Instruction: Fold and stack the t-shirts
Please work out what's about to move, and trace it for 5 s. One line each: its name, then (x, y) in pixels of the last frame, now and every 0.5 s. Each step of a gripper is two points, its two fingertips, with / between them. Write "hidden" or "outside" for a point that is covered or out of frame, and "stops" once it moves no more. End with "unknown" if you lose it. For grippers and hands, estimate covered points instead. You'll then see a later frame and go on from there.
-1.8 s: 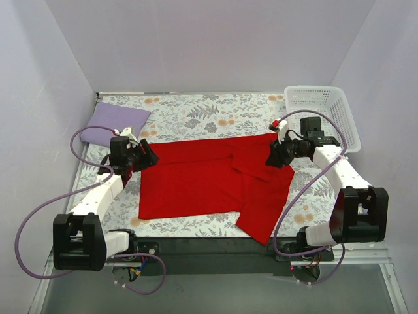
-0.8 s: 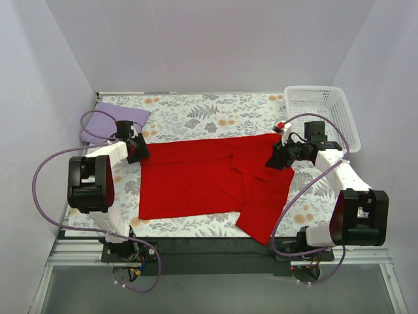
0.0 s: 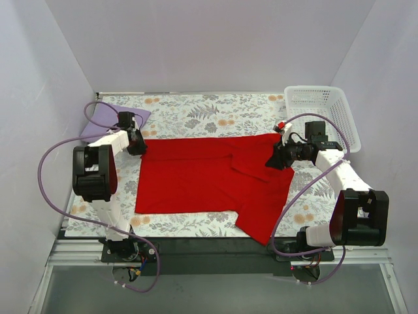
robot's left gripper: (143, 153)/(144, 152) (144, 141)/(145, 140) (136, 128)/(145, 124) (135, 171)/(147, 159) (143, 197)/(151, 180) (135, 204)/(141, 191) (131, 203)/(136, 193) (130, 195)/(131, 193) (133, 193)/(134, 192) stops
robot's right gripper: (265, 164)/(269, 160) (266, 165)/(270, 161) (268, 169)/(271, 164) (261, 228)/(253, 207) (258, 234)/(247, 213) (257, 231)/(248, 211) (257, 230)/(248, 211) (258, 229)/(249, 210) stops

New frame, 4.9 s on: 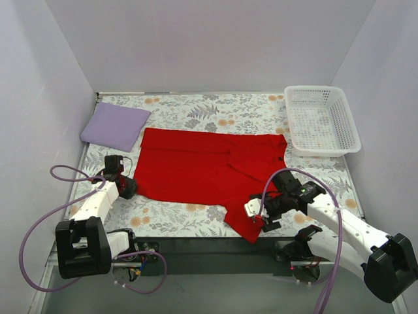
robot's right gripper: (259, 228)/(251, 208) (259, 228)/(251, 208) (259, 228)/(251, 208) (259, 227)/(251, 211) (258, 244)/(251, 236) (257, 244)/(250, 236) (254, 244)/(250, 240) (252, 241)/(252, 241) (253, 231)/(253, 231) (256, 212)/(256, 212) (256, 197)/(256, 197)

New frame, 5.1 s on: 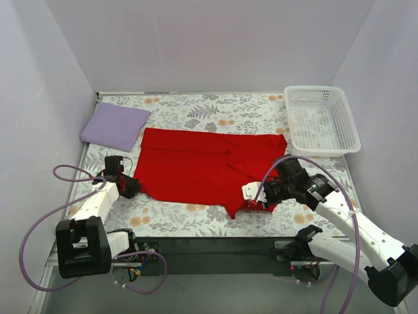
red t-shirt: (214, 169) (213, 168) (213, 167) (212, 165) (212, 164) (212, 162) (212, 161) stops
robot's left gripper: (138, 190)/(139, 189) (138, 189)/(139, 188) (137, 184)/(137, 183) (135, 182)/(136, 181) (135, 189)/(136, 187) (133, 193)/(133, 191) (131, 188)/(132, 187) (131, 182)/(131, 181) (132, 179)/(132, 178) (133, 174)/(134, 173) (135, 169)/(135, 168)
robot's right gripper: (256, 196)/(256, 196) (254, 188)/(254, 188) (255, 177)/(255, 177) (258, 166)/(258, 166) (258, 161)/(258, 161) (261, 154)/(261, 154) (264, 151)/(264, 151) (265, 148)/(265, 148) (267, 145)/(267, 145) (268, 144)/(268, 144) (271, 143)/(271, 143)

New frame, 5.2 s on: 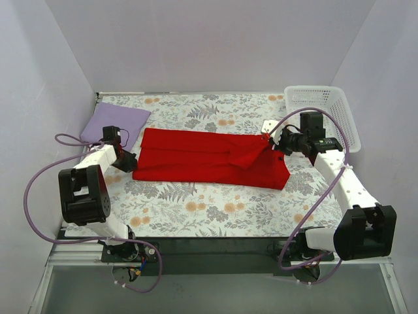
robot's left gripper: (135, 168)/(136, 167) (137, 165)/(137, 164) (137, 164)/(138, 162) (138, 162)/(138, 161) (135, 157)/(143, 146) (128, 156)/(142, 145) (128, 165)/(142, 155) stops
robot's right gripper: (271, 143)/(271, 143) (270, 144)/(270, 144) (269, 145)/(269, 145) (269, 146)/(269, 146) (268, 147)/(268, 147) (266, 149)/(266, 149) (266, 147)/(266, 147) (265, 146)/(268, 141) (263, 135)/(268, 127) (261, 142)/(265, 132) (260, 147)/(263, 136)

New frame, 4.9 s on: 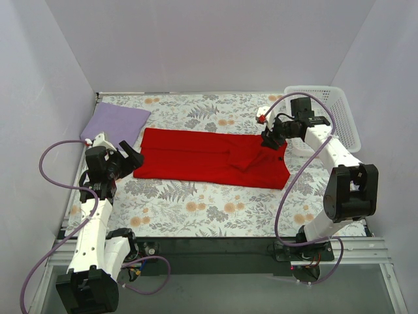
robot's right gripper: (261, 145)/(264, 135) (246, 169)/(246, 159) (244, 173)/(244, 163) (241, 167)/(241, 164) (238, 158)/(238, 158) (239, 164)/(239, 159) (242, 169)/(242, 163) (243, 169)/(244, 163) (242, 168)/(243, 163) (242, 171)/(243, 167) (241, 165)/(241, 165)

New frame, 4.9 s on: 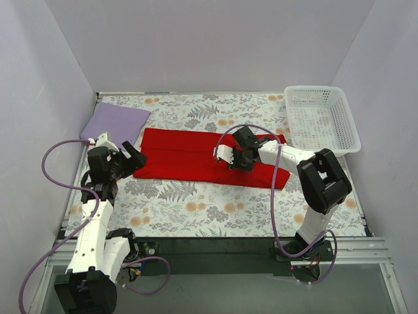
robot's left gripper: (131, 164)/(146, 156) (131, 164)/(146, 156) (131, 164)/(146, 156) (131, 164)/(147, 156) (132, 164)/(147, 156) (134, 164)/(149, 156) (143, 166)/(157, 159) (155, 172)/(169, 166) (159, 183)/(169, 177) stops
robot's right gripper: (242, 169)/(242, 168) (238, 160)/(239, 158) (239, 162)/(240, 155) (239, 153)/(239, 150) (231, 145)/(231, 143) (261, 147)/(265, 142) (275, 175)/(279, 172) (274, 177)/(277, 175) (282, 179)/(282, 179) (284, 191)/(284, 191) (286, 195)/(286, 195)

